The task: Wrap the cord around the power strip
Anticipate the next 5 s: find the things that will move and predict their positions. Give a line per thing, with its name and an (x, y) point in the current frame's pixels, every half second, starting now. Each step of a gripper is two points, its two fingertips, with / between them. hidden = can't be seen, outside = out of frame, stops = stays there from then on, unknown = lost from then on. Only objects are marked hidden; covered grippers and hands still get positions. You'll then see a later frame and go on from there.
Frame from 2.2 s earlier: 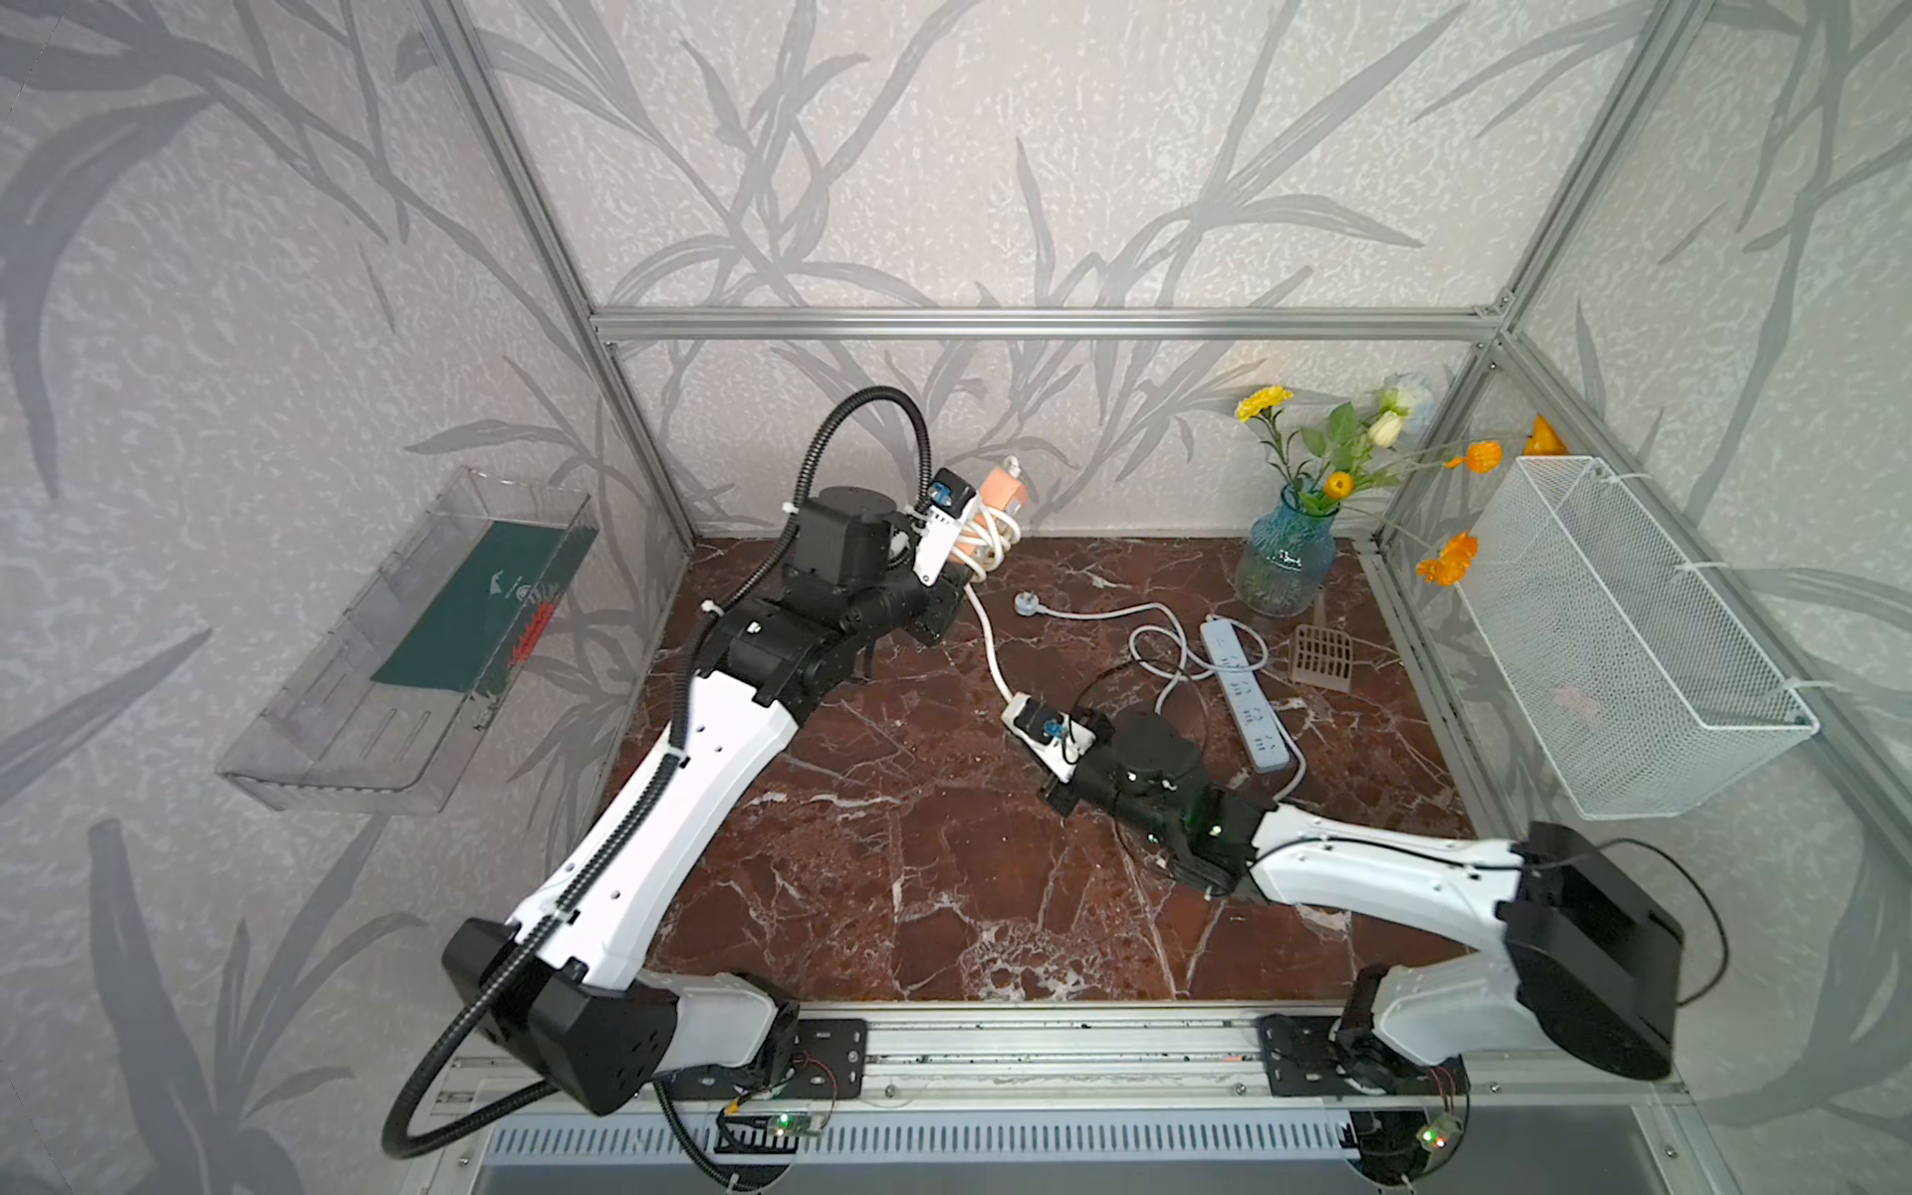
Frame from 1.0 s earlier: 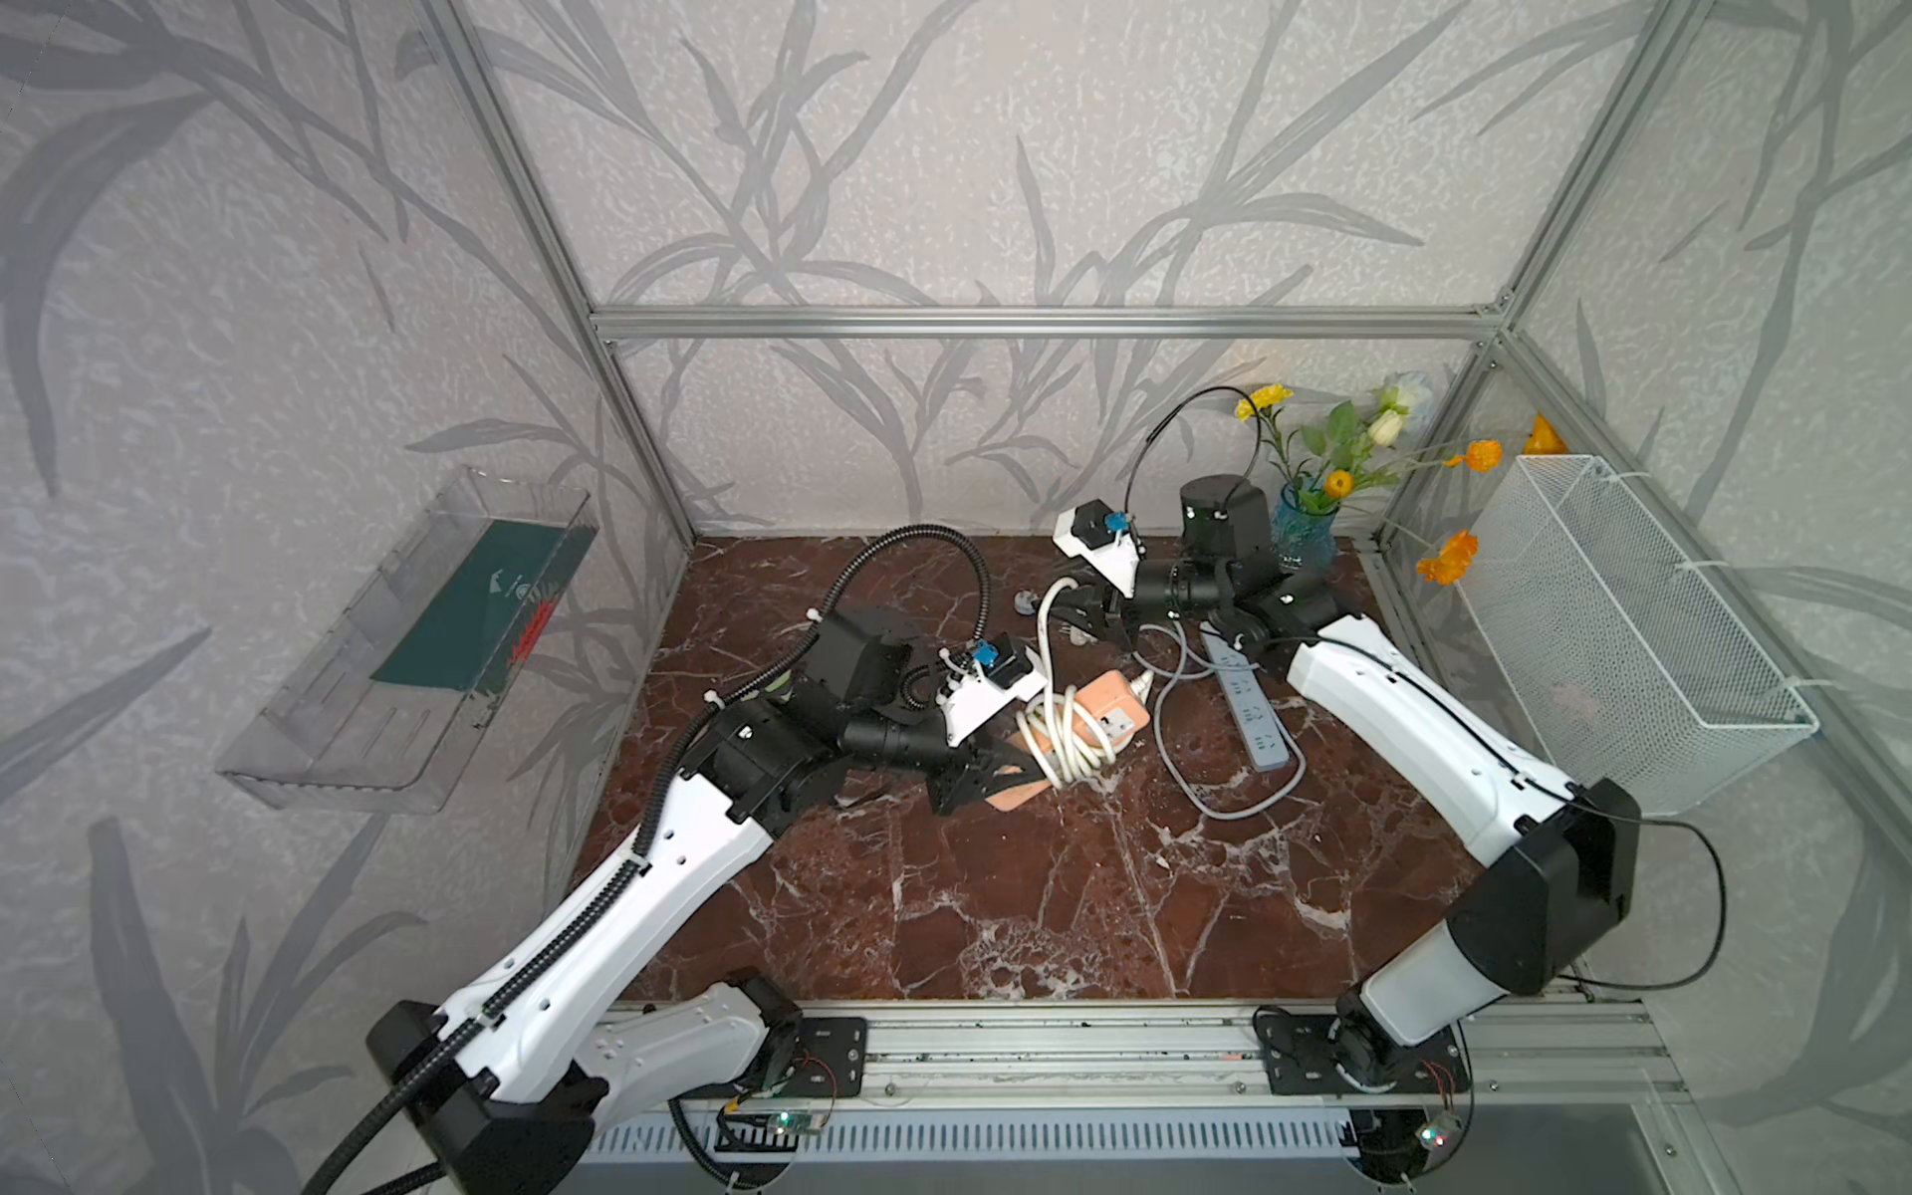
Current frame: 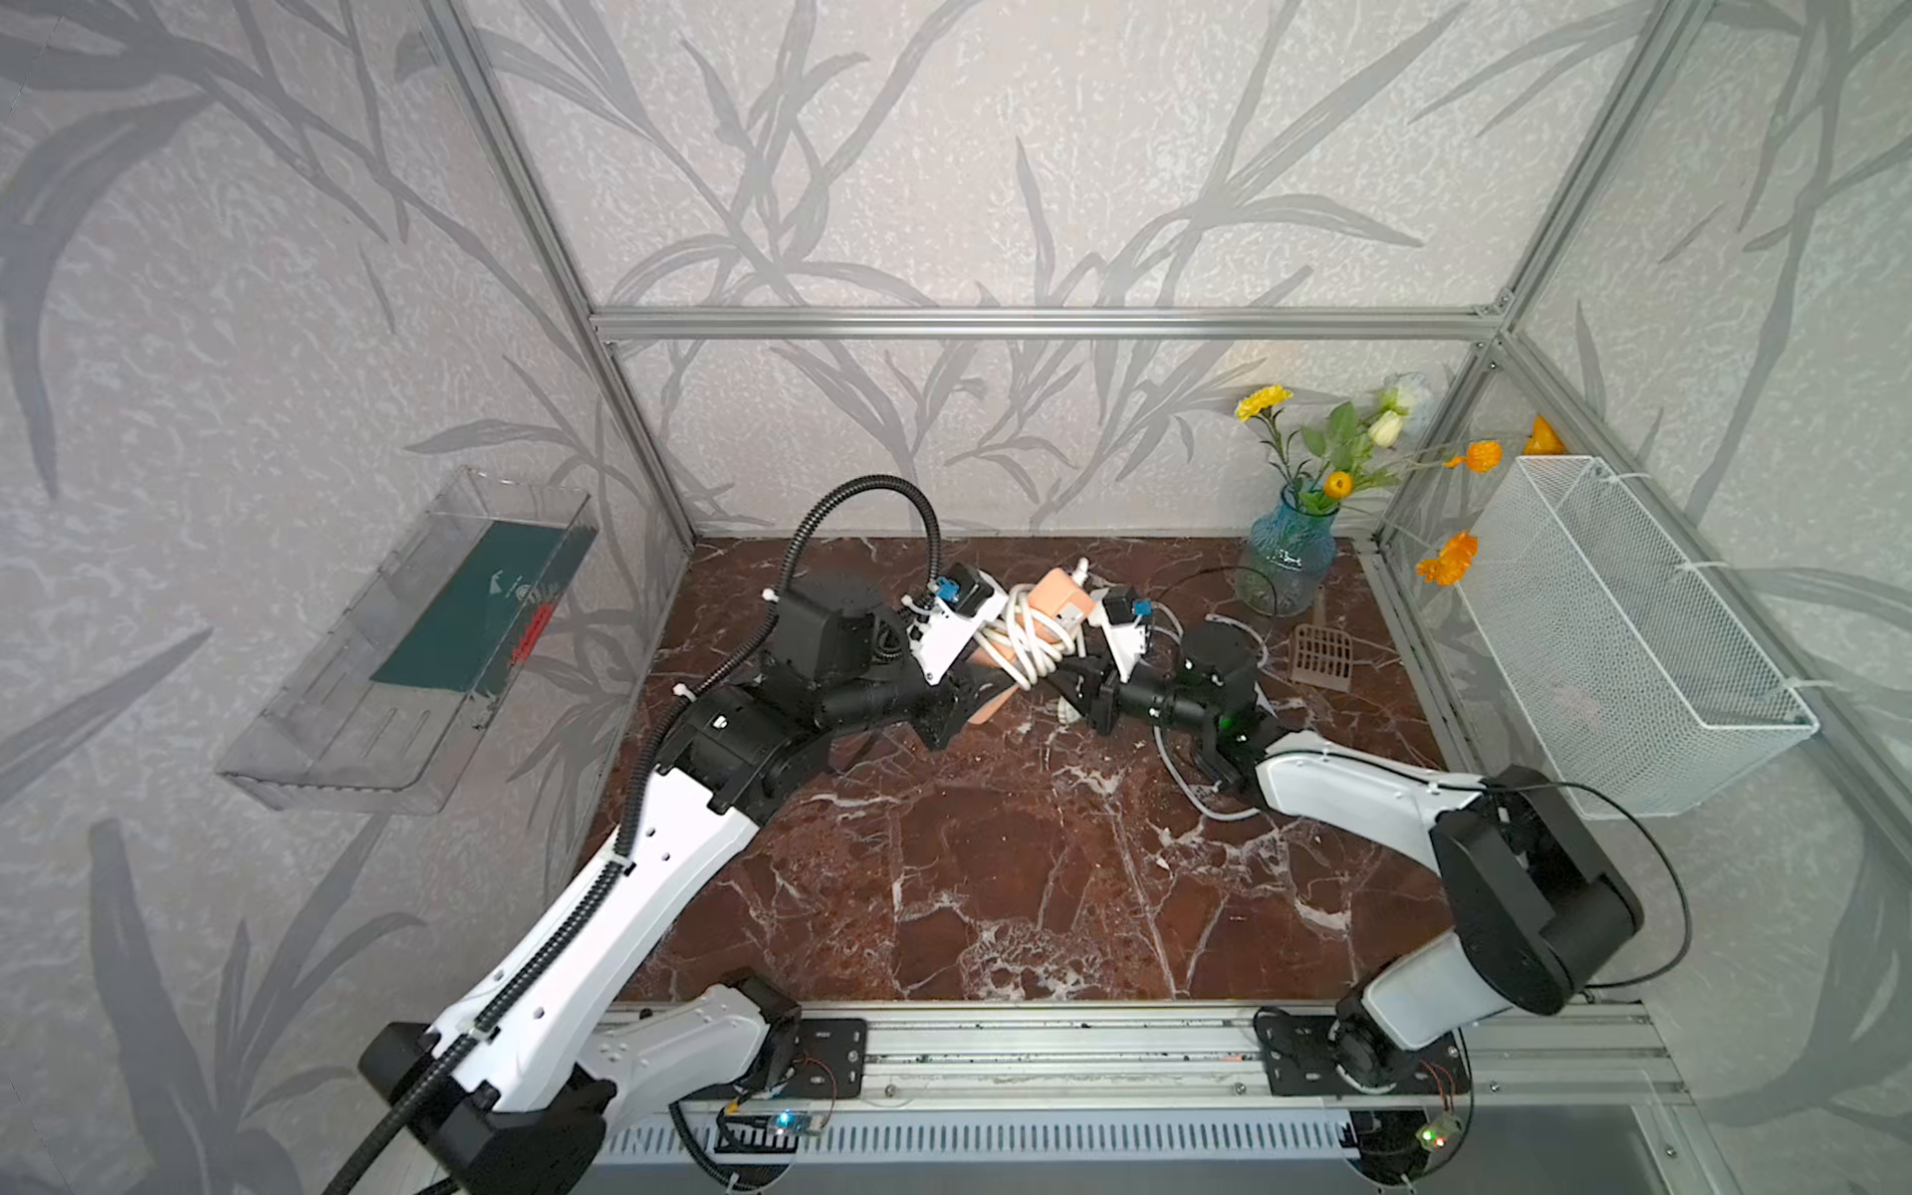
orange power strip with cream cord: (1025, 642) (974, 651) (962, 735) (902, 757) (887, 766) (892, 768) (899, 758) (905, 747) stops
robot's left gripper: (995, 653)/(1011, 672) (937, 672)/(956, 685) (942, 744)/(959, 754) (881, 764)/(901, 773) (832, 765)/(852, 771) (862, 755)/(880, 766) (866, 754)/(884, 769) (898, 783)/(937, 806) (883, 741)/(943, 760) (908, 614)/(969, 623) (912, 623)/(973, 632)
robot's right gripper: (1034, 667)/(1039, 661) (985, 735)/(991, 726) (981, 774)/(984, 764) (933, 777)/(937, 768) (889, 752)/(902, 739) (940, 753)/(972, 732) (973, 736)/(1006, 715) (991, 718)/(1024, 699) (1008, 691)/(1042, 680) (1229, 637)/(1287, 642) (1218, 710)/(1271, 704)

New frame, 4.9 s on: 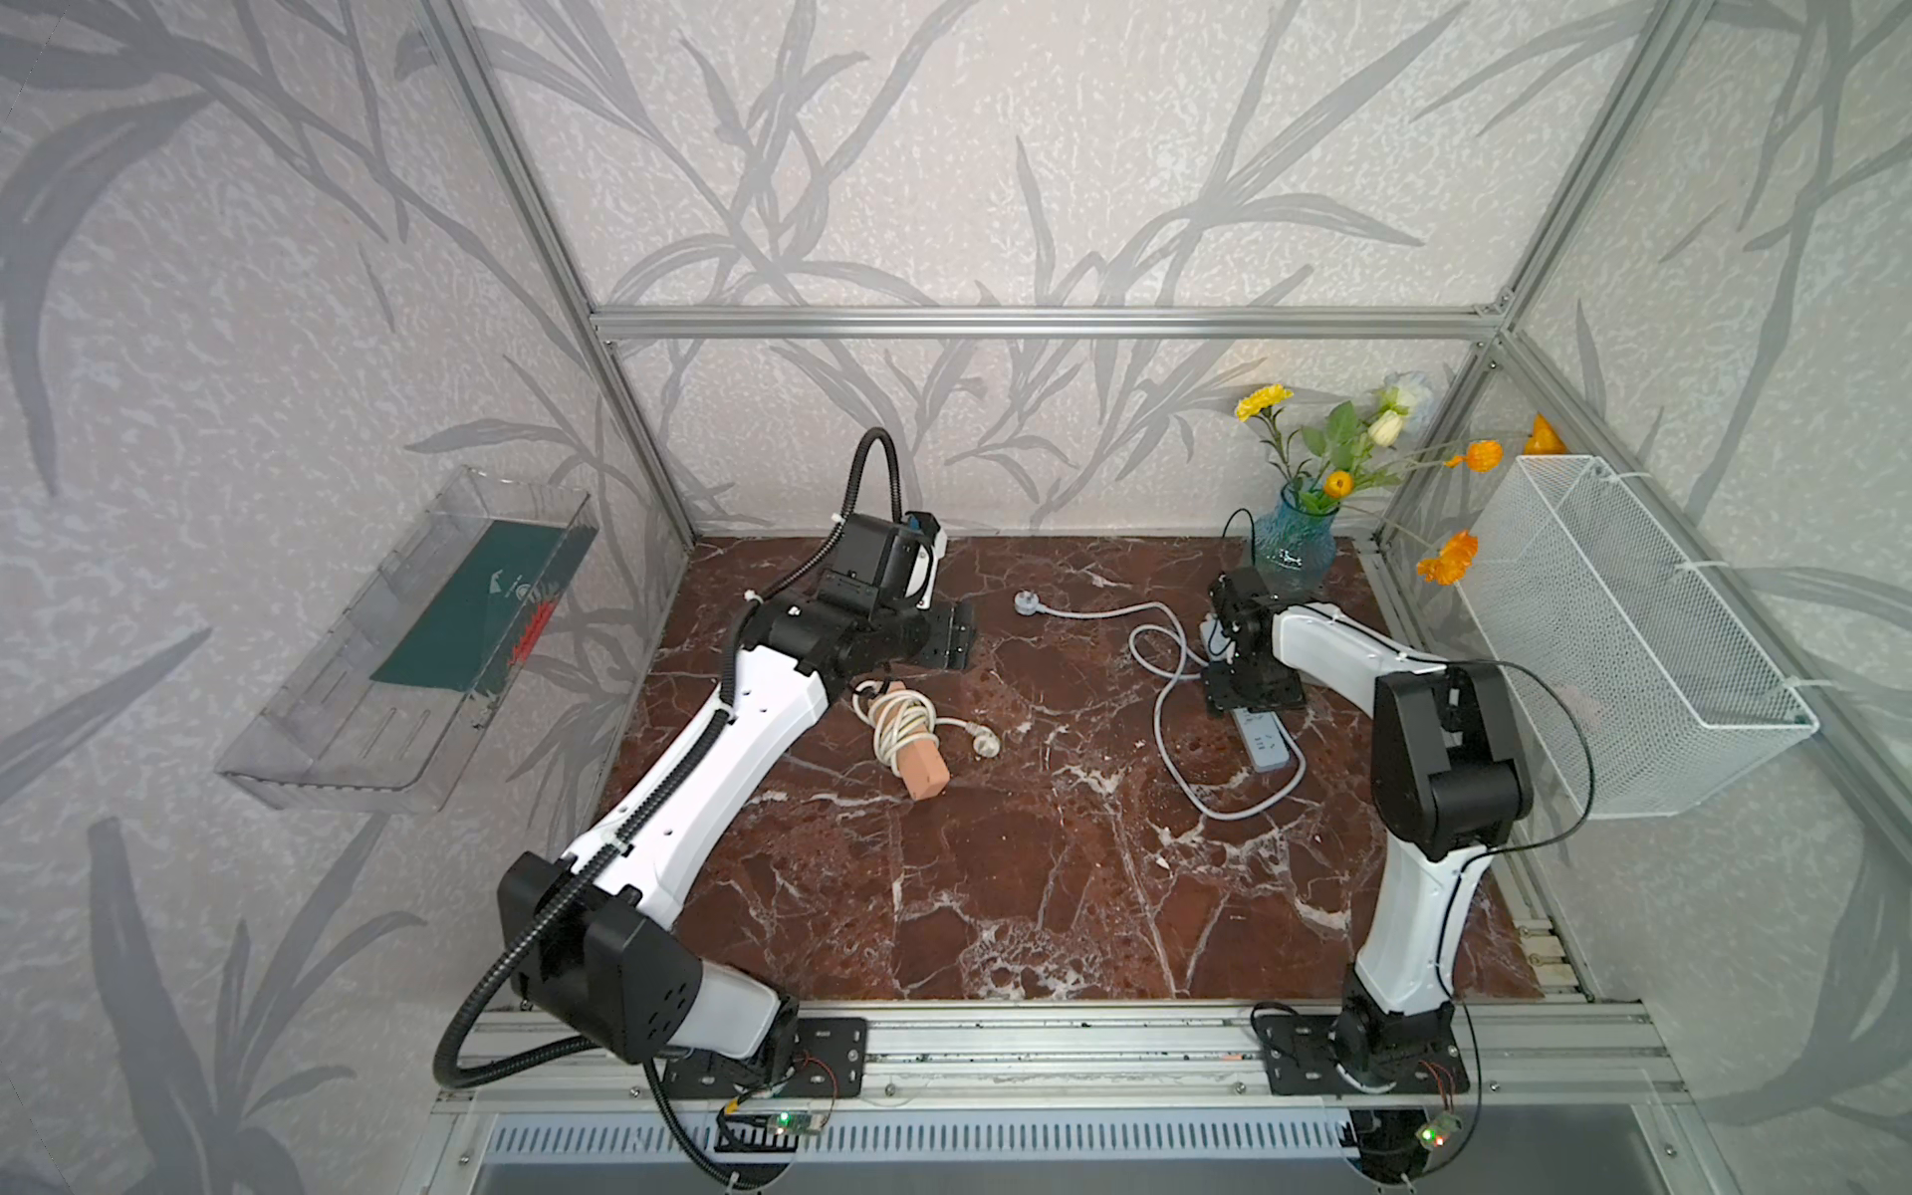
pale blue power strip with cord: (1246, 693) (1194, 708) (1150, 709) (1139, 668) (1123, 672) (1126, 655) (1094, 644) (1099, 609) (1090, 603) (1083, 603) (1050, 572)
robot's left gripper: (914, 623)/(974, 632) (908, 604)/(969, 611) (1004, 628)/(1057, 626) (1067, 657)/(1110, 637) (1087, 592)/(1126, 579) (1046, 587)/(1090, 575) (1088, 604)/(1102, 601) (1077, 524)/(1089, 526) (1100, 546)/(1110, 550) (1104, 552)/(1112, 559) (1093, 523)/(1114, 543)
robot's right gripper: (1222, 712)/(1278, 706) (1197, 722)/(1228, 721) (1114, 700)/(1145, 694) (1122, 688)/(1151, 680) (1106, 692)/(1135, 678) (1100, 683)/(1131, 667) (1074, 680)/(1110, 662) (1146, 657)/(1183, 641) (1111, 620)/(1132, 606) (1090, 644)/(1102, 630) (1054, 626)/(1057, 613)

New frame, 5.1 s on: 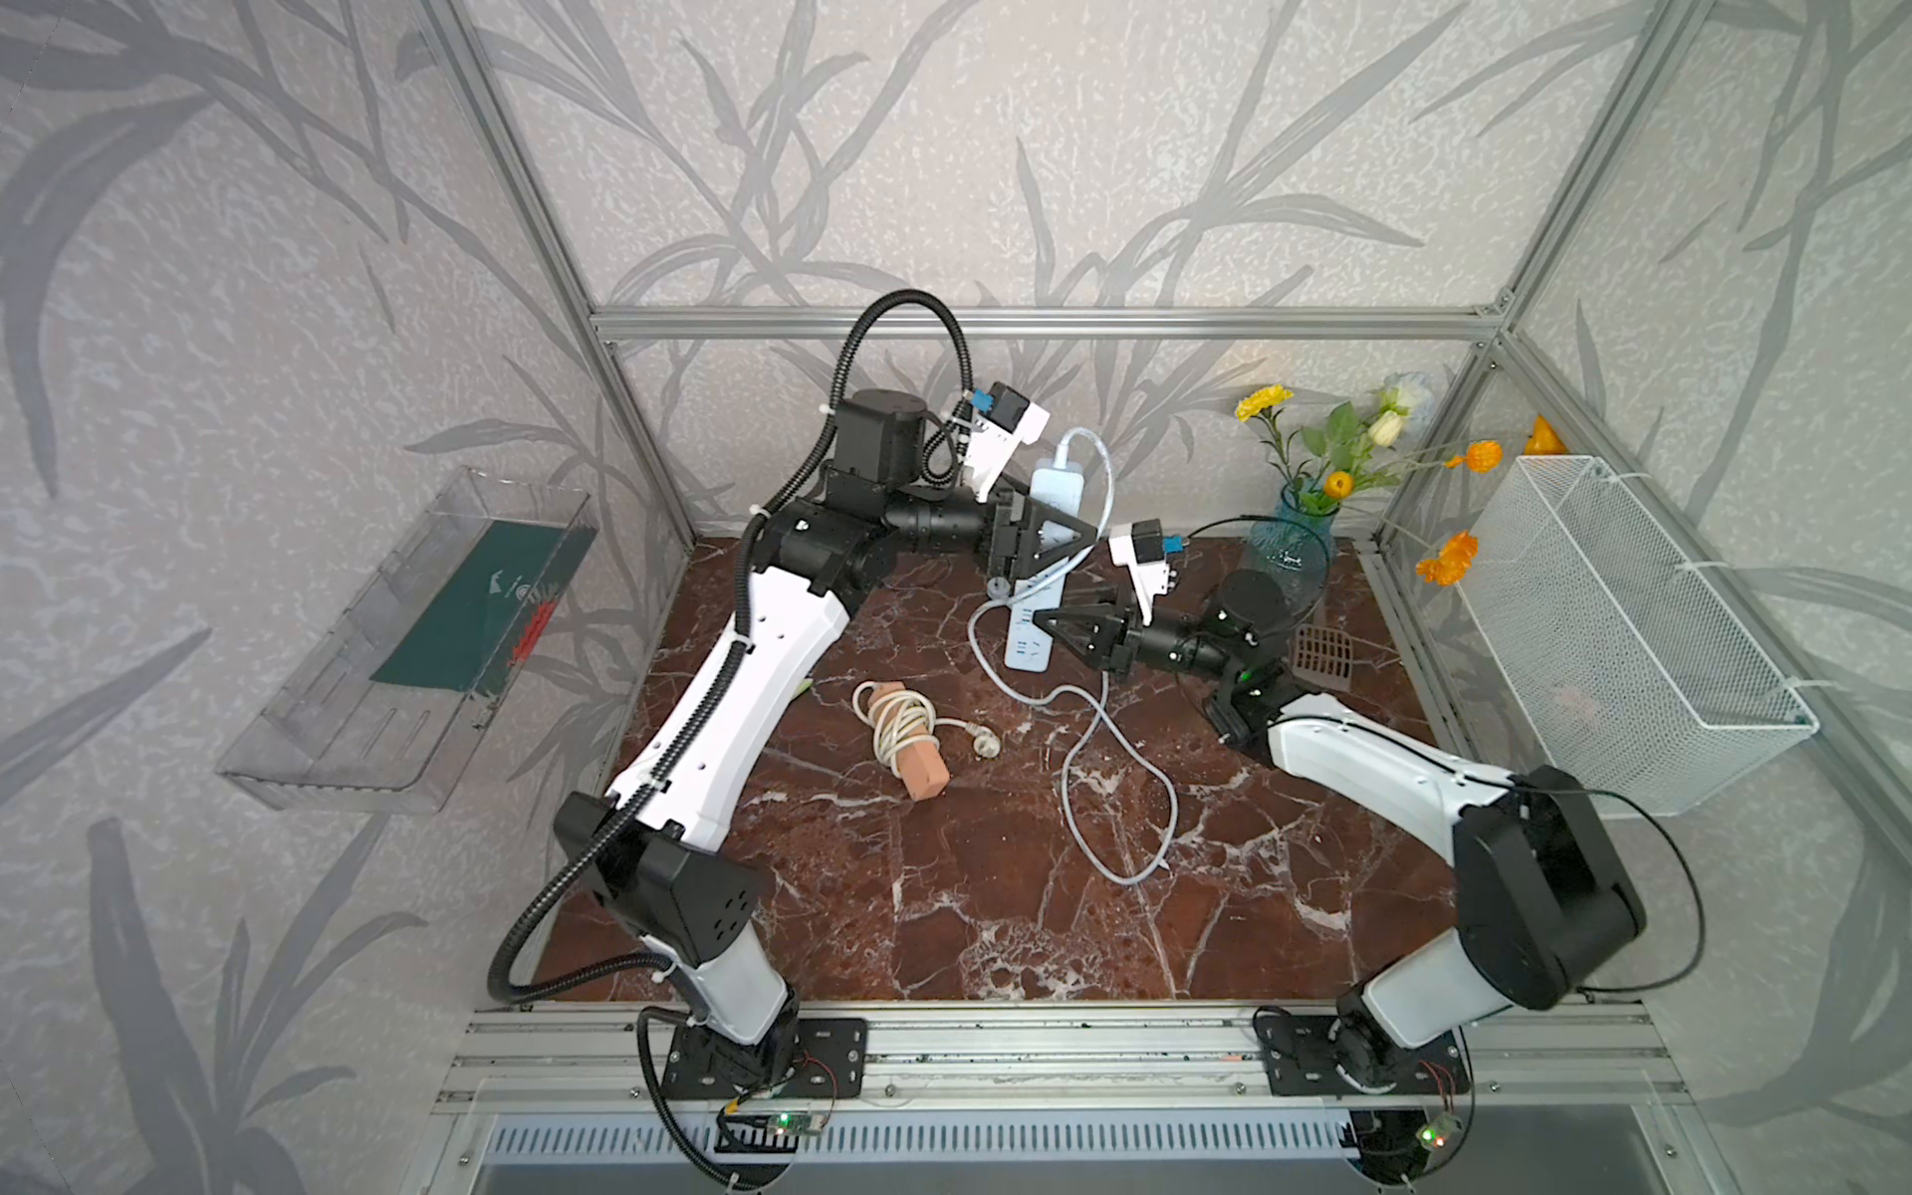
pale blue power strip with cord: (1043, 565) (1067, 496) (1107, 444) (1109, 445) (1094, 465) (1082, 460) (1086, 451) (1052, 436) (969, 435) (1081, 687) (1110, 690)
robot's left gripper: (1070, 515)/(1097, 537) (932, 487)/(974, 506) (950, 486)/(1001, 513) (1041, 535)/(1064, 563) (1061, 555)/(1066, 561) (1047, 542)/(1054, 548) (1034, 544)/(1043, 550) (1061, 529)/(1070, 539) (944, 508)/(962, 512) (1013, 711)/(1022, 728) (1041, 715)/(1049, 738)
robot's right gripper: (1038, 611)/(1043, 596) (1066, 528)/(1083, 512) (1095, 471)/(1107, 461) (1075, 504)/(1076, 499) (1065, 519)/(1063, 514) (1124, 552)/(1127, 557) (1139, 571)/(1175, 561) (1061, 672)/(1108, 650) (1071, 721)/(1074, 716) (1077, 545)/(1080, 538) (1108, 542)/(1111, 538)

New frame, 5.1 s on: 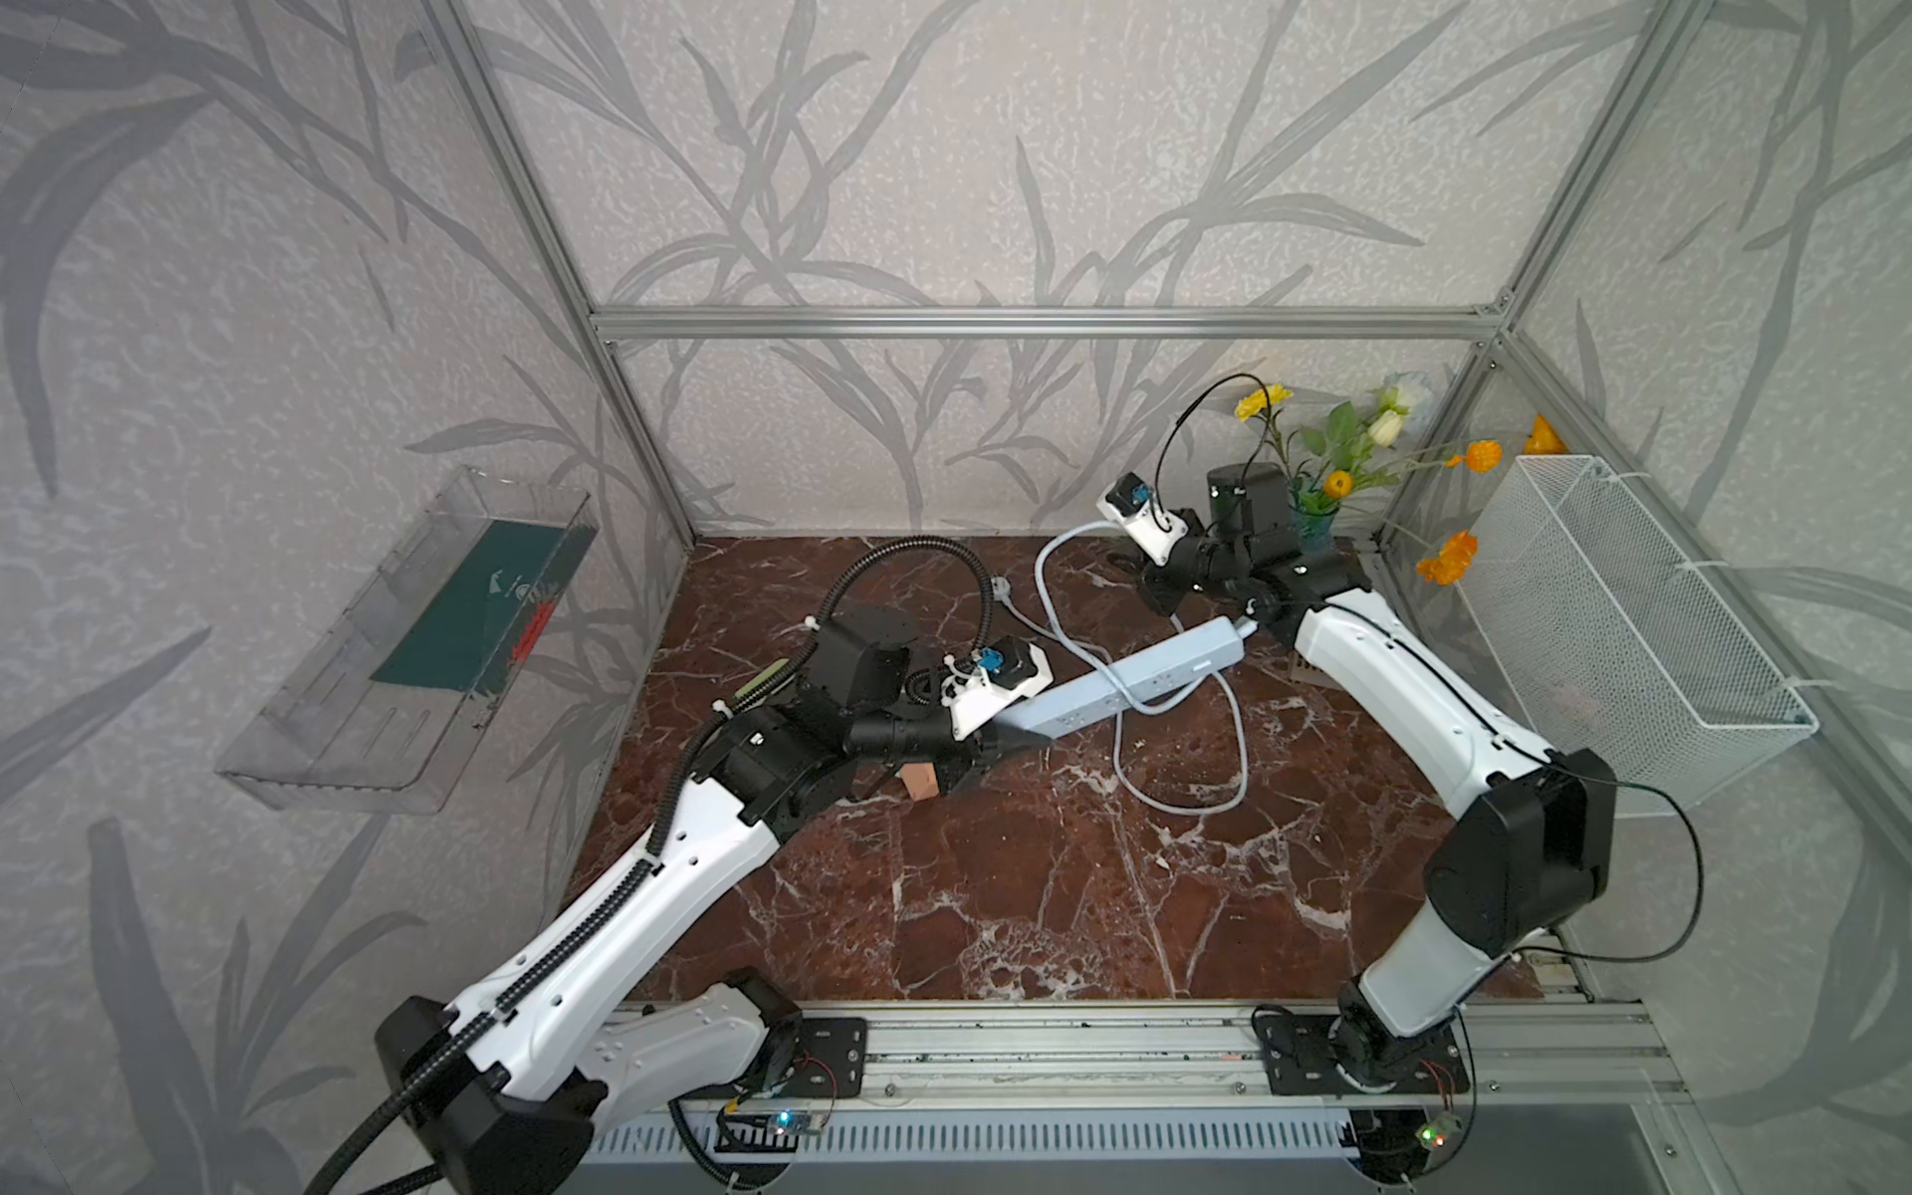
pale blue power strip with cord: (1114, 690) (1089, 637) (1086, 595) (1070, 544) (1014, 526) (962, 534) (1046, 663) (1105, 571) (1108, 481) (1046, 508) (962, 561)
robot's left gripper: (1038, 714)/(1046, 737) (1014, 634)/(1027, 651) (1022, 600)/(1034, 610) (1005, 564)/(1018, 568) (955, 523)/(970, 524) (917, 540)/(938, 546) (983, 658)/(996, 666) (1020, 578)/(1025, 585) (1017, 503)/(1021, 509) (974, 469)/(984, 472) (920, 557)/(940, 563)
robot's right gripper: (1106, 558)/(1109, 554) (1096, 669)/(1099, 666) (1088, 635)/(1093, 633) (1064, 633)/(1070, 632) (1035, 659)/(1038, 658) (1039, 659)/(1043, 654) (1065, 486)/(1068, 481) (1081, 544)/(1089, 536) (1048, 555)/(1070, 544) (1039, 632)/(1043, 630) (1057, 595)/(1060, 589)

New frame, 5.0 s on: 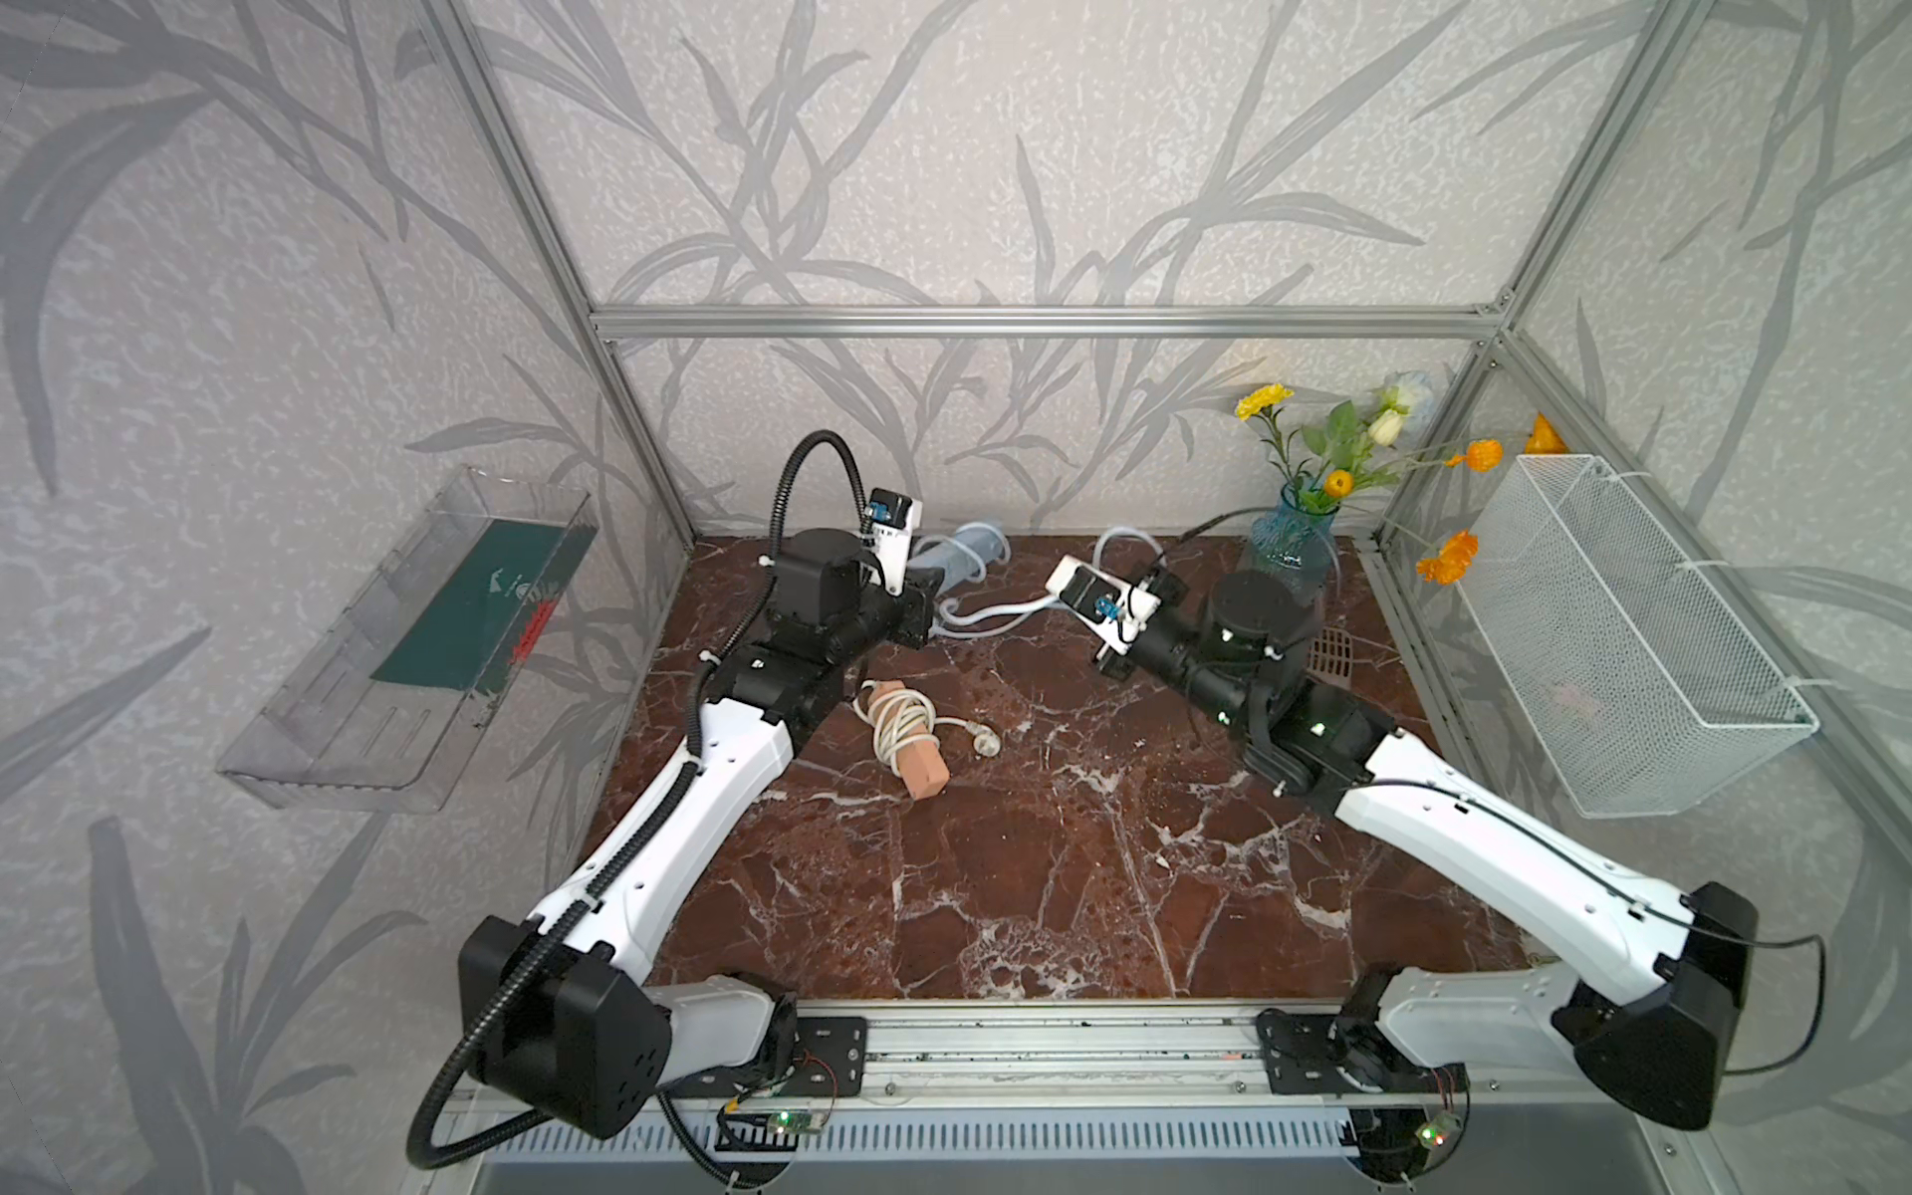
pale blue power strip with cord: (956, 565) (1064, 642) (1053, 559) (1042, 477) (1050, 492) (1056, 513) (1054, 525) (1055, 527) (1078, 498) (1101, 469) (1105, 456)
robot's left gripper: (922, 569)/(941, 576) (995, 641)/(1006, 651) (1000, 529)/(1003, 531) (955, 491)/(963, 496) (972, 521)/(980, 524) (990, 555)/(1000, 555) (1008, 580)/(1025, 581) (1005, 576)/(1013, 578) (1008, 565)/(1016, 564) (1037, 519)/(1045, 522) (1055, 515)/(1064, 520)
robot's right gripper: (1058, 574)/(1063, 568) (1094, 423)/(1098, 419) (1057, 571)/(1062, 568) (1071, 560)/(1098, 553) (1074, 458)/(1082, 470) (1079, 437)/(1074, 442) (1066, 455)/(1061, 458) (1055, 460)/(1048, 465) (1079, 487)/(1073, 498) (1058, 587)/(1094, 586) (1026, 525)/(1068, 518)

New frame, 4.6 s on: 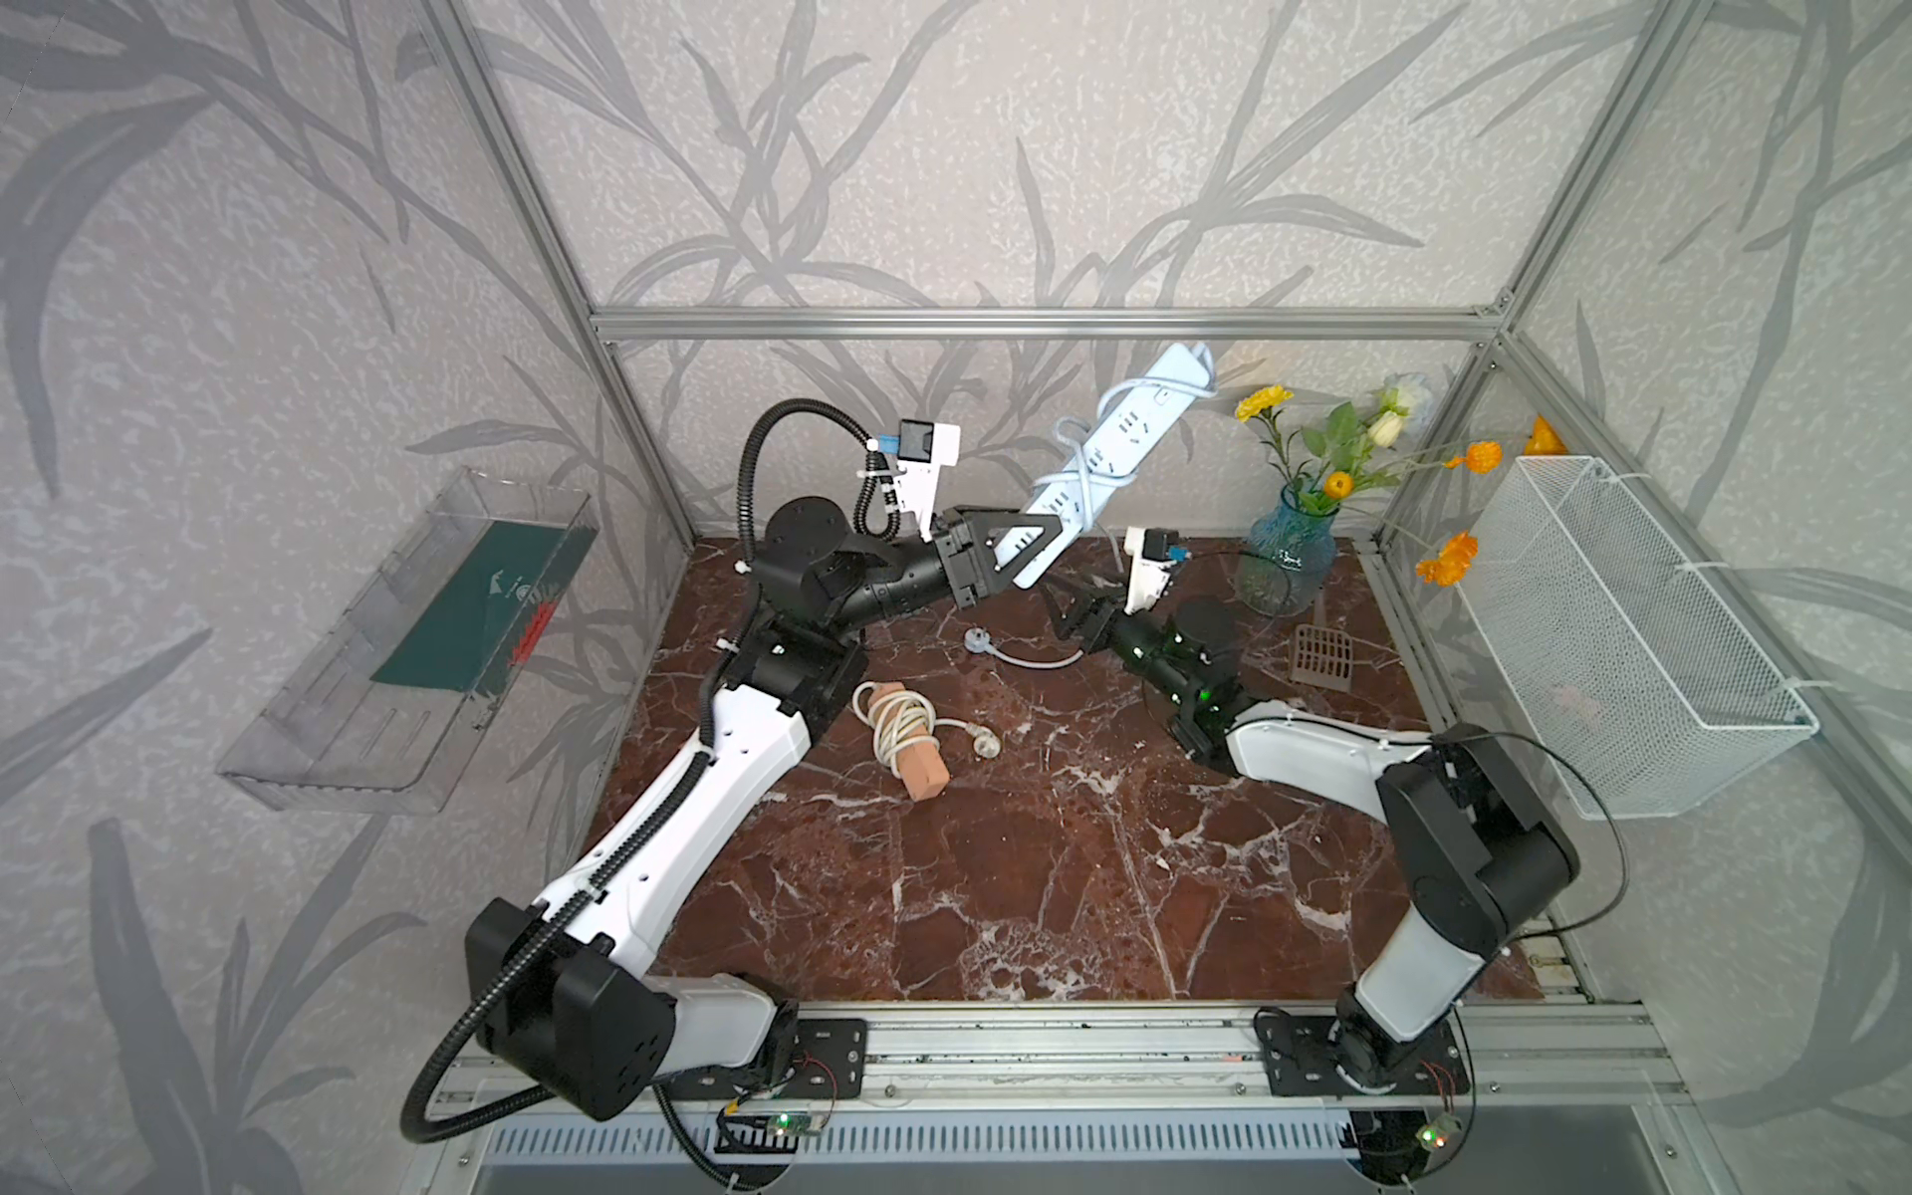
pale blue power strip with cord: (1105, 463) (1099, 453) (1049, 472) (1020, 542) (1069, 606) (1117, 669) (1127, 661) (1135, 654) (1137, 600) (1095, 534) (1002, 521)
robot's left gripper: (1046, 515)/(1053, 519) (1055, 514)/(1063, 519) (980, 496)/(995, 499) (988, 626)/(1005, 636) (1033, 708)/(1042, 718) (1052, 687)/(1057, 695) (1054, 661)/(1061, 668) (1063, 644)/(1067, 655) (1065, 624)/(1068, 636) (1020, 534)/(1028, 543) (927, 522)/(947, 529)
robot's right gripper: (1042, 573)/(1082, 567) (1039, 515)/(1061, 512) (1076, 632)/(1081, 629) (1060, 544)/(1064, 538) (1049, 523)/(1057, 501) (1070, 550)/(1086, 522) (1083, 540)/(1103, 521) (1113, 519)/(1127, 495) (1108, 546)/(1118, 530) (1021, 638)/(1025, 636) (1054, 676)/(1058, 672)

